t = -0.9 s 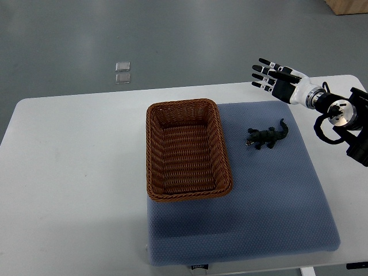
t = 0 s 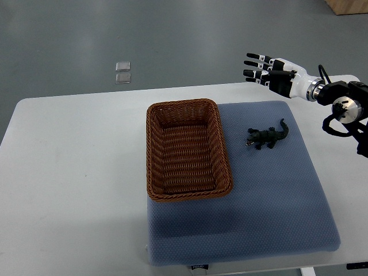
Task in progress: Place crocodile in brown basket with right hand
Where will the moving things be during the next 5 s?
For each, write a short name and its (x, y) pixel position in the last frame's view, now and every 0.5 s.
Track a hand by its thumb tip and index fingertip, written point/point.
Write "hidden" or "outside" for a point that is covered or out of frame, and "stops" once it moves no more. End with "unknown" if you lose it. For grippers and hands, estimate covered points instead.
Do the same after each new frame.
dark green toy crocodile: (267, 136) (267, 136) (267, 136) (267, 136) (267, 136) (267, 136) (267, 136) (265, 136) (264, 135) (266, 121) (247, 106)
white and black five-fingered robot hand: (270, 73)/(247, 55) (267, 97)/(242, 70) (264, 121)/(237, 86) (284, 137)/(244, 114) (279, 147)/(243, 126) (278, 141)/(237, 125) (278, 143)/(238, 130) (277, 144)/(242, 135) (275, 143)/(243, 135) (277, 130)/(245, 121) (260, 114)/(227, 104)

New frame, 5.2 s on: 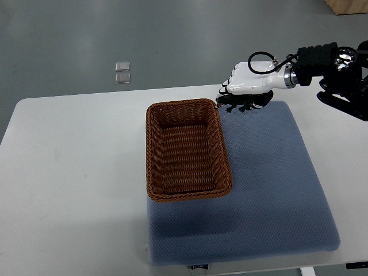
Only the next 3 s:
dark green toy crocodile: (238, 100) (174, 140) (180, 153) (184, 162) stops
white and black five-fingered robot hand: (252, 108)/(218, 98) (190, 145)/(153, 140) (187, 145)/(145, 135) (183, 123)/(145, 96) (212, 81)/(190, 42) (264, 73)/(247, 53) (271, 82)/(255, 67)

